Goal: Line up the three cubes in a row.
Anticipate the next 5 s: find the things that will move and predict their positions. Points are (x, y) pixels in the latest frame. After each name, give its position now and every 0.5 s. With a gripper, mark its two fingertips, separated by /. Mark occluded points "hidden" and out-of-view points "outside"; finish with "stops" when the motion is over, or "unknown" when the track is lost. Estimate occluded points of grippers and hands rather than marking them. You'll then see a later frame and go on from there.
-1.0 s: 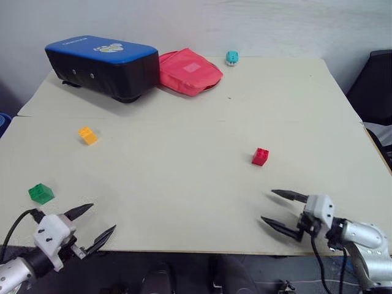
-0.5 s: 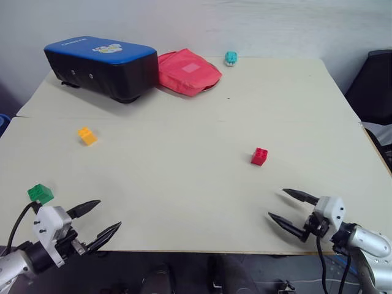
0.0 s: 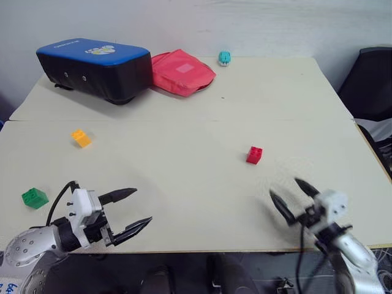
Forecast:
red cube: (254, 155) (257, 155) (258, 152) (214, 179) (202, 188) (203, 189) (202, 189) (205, 189) (207, 189) (208, 189) (212, 189)
green cube: (35, 198) (36, 197) (32, 200) (32, 200) (32, 201) (31, 202) (31, 202) (35, 198) (37, 194) (44, 182) (129, 187)
yellow cube: (81, 138) (82, 137) (78, 139) (78, 139) (77, 139) (77, 139) (77, 140) (81, 137) (85, 136) (88, 134) (93, 132)
left gripper: (137, 189)/(153, 217) (143, 187)/(158, 214) (138, 187)/(154, 214) (132, 192)/(149, 217) (106, 201)/(129, 220) (67, 210)/(97, 221) (0, 239)/(37, 237) (0, 203)/(22, 197) (15, 190)/(41, 180) (31, 181)/(52, 173) (130, 179)/(138, 194)
right gripper: (295, 178)/(269, 190) (273, 146)/(246, 148) (265, 147)/(249, 146) (207, 173)/(205, 186) (199, 175)/(200, 194) (214, 164)/(214, 190) (233, 158)/(230, 189) (234, 160)/(230, 192) (224, 154)/(220, 190) (222, 152)/(217, 188) (239, 165)/(236, 202)

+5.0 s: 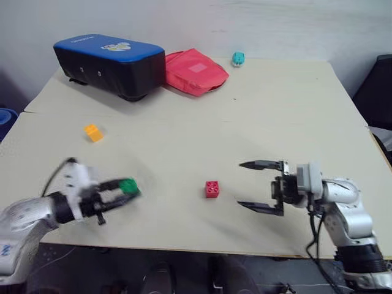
green cube: (129, 187) (170, 194) stops
yellow cube: (93, 132) (88, 135) (88, 135) (87, 135) (89, 134) (92, 133) (89, 134) hidden (88, 126) (108, 160) (131, 188)
left gripper: (130, 179)/(138, 194) (176, 187)/(175, 203) (177, 183)/(176, 198) (156, 182)/(156, 209) (39, 179)/(72, 183) (33, 152)/(63, 142) (69, 135)/(92, 121) (80, 136)/(94, 129) (81, 129)/(94, 123) (107, 149)/(117, 165) (137, 180)/(137, 195)
right gripper: (239, 165)/(236, 202) (252, 175)/(246, 213) (256, 179)/(249, 216) (254, 180)/(248, 217) (250, 154)/(237, 186) (239, 149)/(227, 181) (232, 146)/(219, 179) (233, 148)/(220, 181) (235, 151)/(222, 183) (248, 166)/(239, 200) (257, 173)/(250, 207)

